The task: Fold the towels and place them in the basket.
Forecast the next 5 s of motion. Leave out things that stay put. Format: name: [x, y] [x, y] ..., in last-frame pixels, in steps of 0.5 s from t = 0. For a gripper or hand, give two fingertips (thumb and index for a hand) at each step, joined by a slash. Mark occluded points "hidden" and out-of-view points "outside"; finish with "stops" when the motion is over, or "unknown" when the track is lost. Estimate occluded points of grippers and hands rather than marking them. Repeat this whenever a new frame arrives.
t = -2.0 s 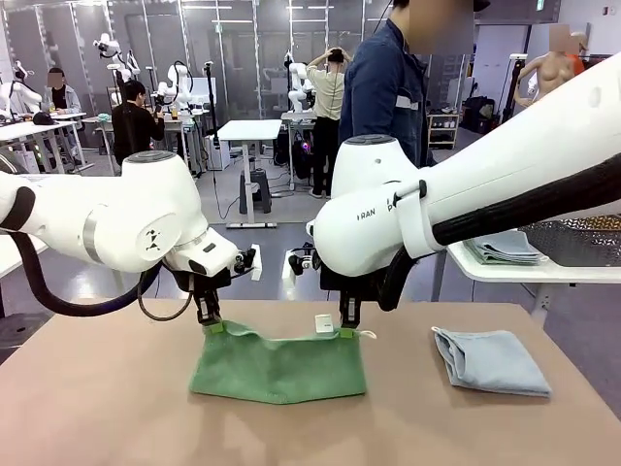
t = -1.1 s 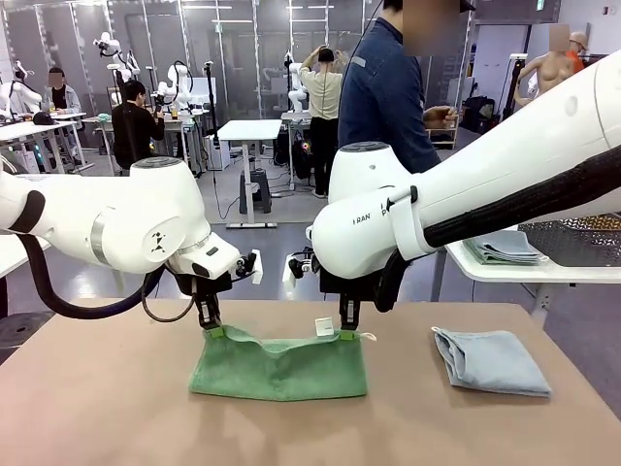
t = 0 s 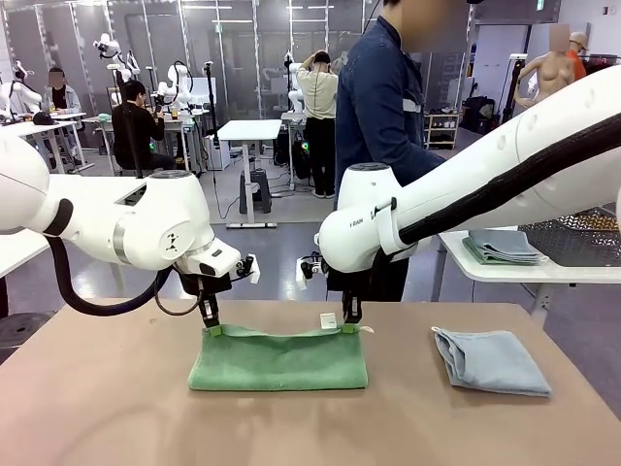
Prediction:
hand on the left: outside outside [519, 241]/[527, 250] [482, 246]/[486, 257] [449, 254]/[448, 266] [415, 262]/[410, 274] [431, 273]/[425, 285] [494, 261]/[489, 273] [525, 249]/[521, 262] [524, 250]/[522, 264] [517, 249]/[511, 259]
robot's left gripper: [218, 334]/[218, 333] [218, 337]/[218, 336] [221, 343]/[217, 326] [220, 334]/[216, 313] [214, 335]/[210, 309] [215, 333]/[211, 306] [215, 331]/[211, 304] [207, 318]/[194, 295] [180, 279]/[151, 261] [140, 243]/[102, 227] [150, 252]/[114, 236]
robot's right gripper: [347, 329]/[347, 330] [348, 327]/[348, 328] [348, 319]/[349, 337] [347, 310]/[348, 330] [348, 301]/[349, 328] [347, 300]/[348, 327] [349, 301]/[347, 327] [370, 306]/[347, 328] [379, 345]/[339, 350] [377, 350]/[337, 346] [377, 351]/[336, 347]

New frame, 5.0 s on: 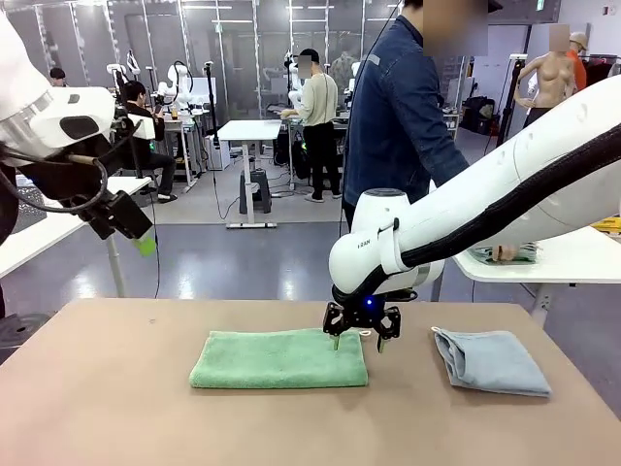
green towel: [279, 359] [279, 359] [279, 359] [279, 359] [280, 359] [282, 359] [282, 359] [293, 359] [314, 356] [325, 352] [306, 353]
stack of folded towels: [500, 244] [484, 239] hidden hidden hidden hidden hidden hidden hidden hidden [481, 201]
hand on the left: [517, 249]/[511, 259] [505, 249]/[499, 260] outside outside outside outside outside outside outside outside [408, 252]/[403, 263]
hand on the right: outside outside [459, 172]/[445, 183] [452, 177]/[445, 189] [446, 179]/[442, 191] [445, 180]/[441, 192] outside outside outside outside outside
robot's left gripper: [150, 252]/[114, 236] [87, 159]/[54, 131] outside outside stops
robot's right gripper: [377, 351]/[336, 347] [384, 357]/[343, 354] [381, 356]/[341, 353] [378, 359]/[339, 357] [356, 361]/[356, 361] [357, 358]/[349, 358] [354, 358]/[351, 358] [354, 358]/[352, 357] [388, 330]/[385, 330] [377, 312]/[374, 313] [330, 304]/[327, 304]

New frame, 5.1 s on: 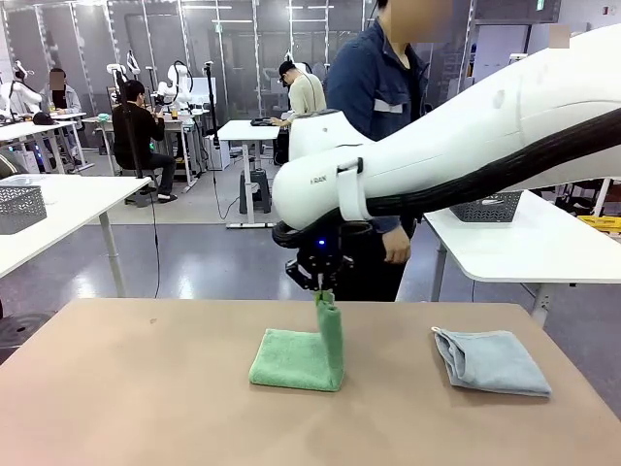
hand on the left: [408, 251]/[403, 262] outside outside outside outside [320, 255]/[316, 268] [317, 256]/[314, 269] outside [300, 256]/[296, 266] stops
hand on the right: outside [399, 244]/[400, 252] [366, 249]/[369, 258] [373, 255]/[375, 264] [389, 259]/[391, 268] [414, 260]/[416, 270] [413, 264]/[415, 275] [404, 263]/[406, 273] [398, 264]/[400, 273] outside outside
robot's right gripper: [321, 303]/[318, 303] [291, 316]/[288, 316] [283, 330]/[270, 330] [291, 325]/[257, 322] [295, 321]/[255, 316] [295, 321]/[254, 317] [295, 321]/[254, 317] [294, 317]/[254, 312] [333, 322]/[291, 309] [355, 343]/[321, 320] [350, 354]/[321, 329]

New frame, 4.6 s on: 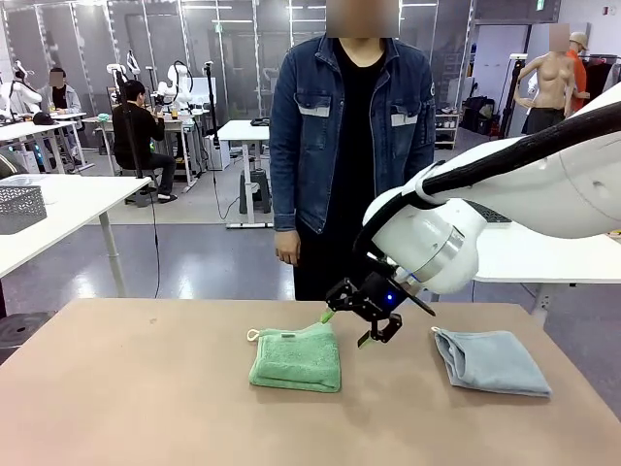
green towel: [296, 358] [296, 358] [296, 358] [295, 358] [291, 357] [288, 357] [286, 356] [286, 355] [326, 340] [375, 321] [418, 312]
robot's right gripper: [356, 346]/[323, 322] [348, 355]/[320, 329] [340, 360]/[313, 333] [333, 363]/[308, 336] [315, 352]/[310, 347] [314, 353]/[309, 347] [309, 350]/[307, 348] [311, 350]/[309, 348] [339, 327]/[337, 325] [372, 302]/[370, 301] [413, 283]/[411, 283]

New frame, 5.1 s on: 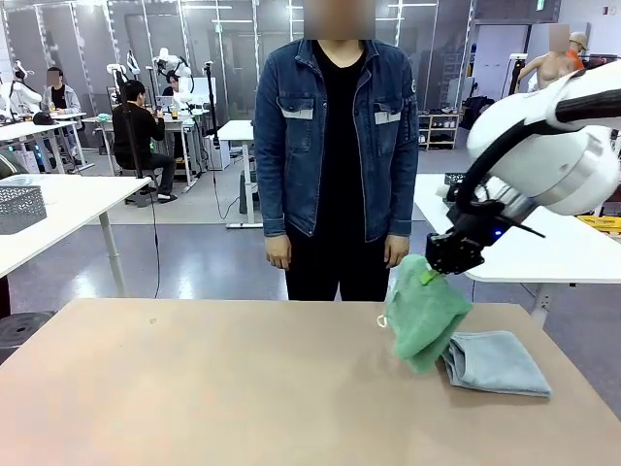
green towel: [426, 312] [464, 308] [476, 321] [484, 335] [487, 343] [491, 351] stops
hand on the left: [290, 260]/[287, 270] [285, 261]/[282, 271] [275, 263]/[272, 272] [267, 264]/[264, 274] [267, 266]/[265, 277] [273, 268]/[270, 279] [296, 271]/[293, 281] [315, 275]/[312, 285] [318, 274]/[315, 285] [322, 274]/[318, 285] [326, 275]/[323, 285]
hand on the right: [385, 259]/[387, 268] [380, 258]/[382, 267] [370, 258]/[372, 267] [364, 259]/[366, 268] [366, 258]/[369, 267] [373, 260]/[376, 269] [397, 275]/[399, 283] [416, 283]/[419, 292] [421, 287]/[423, 295] [425, 290]/[426, 298] [426, 289]/[426, 298]
robot's right gripper: [423, 283]/[421, 283] [468, 275]/[466, 275] [478, 295]/[476, 295] [496, 310]/[494, 310] [515, 331]/[506, 331] [531, 331]/[499, 330] [540, 317]/[500, 317] [543, 316]/[499, 316] [543, 316]/[499, 316] [549, 309]/[505, 310] outside/[581, 250]

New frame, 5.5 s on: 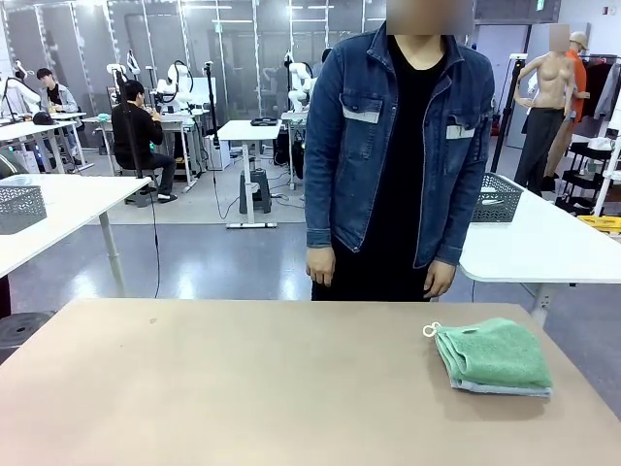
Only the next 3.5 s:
green towel: [493, 353] [493, 353] [493, 353] [481, 288] [482, 186] [490, 168] [481, 186] [482, 186]
light blue towel: [491, 363] [491, 363] [491, 363] [478, 297] [479, 192] [487, 178] [481, 194] [481, 194]
hand on the left: [332, 276]/[328, 286] [329, 272]/[325, 282] [324, 260]/[319, 271] [315, 271]/[310, 281] [337, 292]/[328, 302] [408, 261]/[390, 269] [413, 253]/[392, 260] [433, 248]/[414, 257]
hand on the right: [425, 288]/[426, 297] [440, 297]/[444, 305] [507, 339]/[540, 346] [491, 273]/[510, 270] [478, 172]/[489, 166] [467, 168]/[480, 160] [467, 181]/[481, 179] [469, 178]/[482, 172]

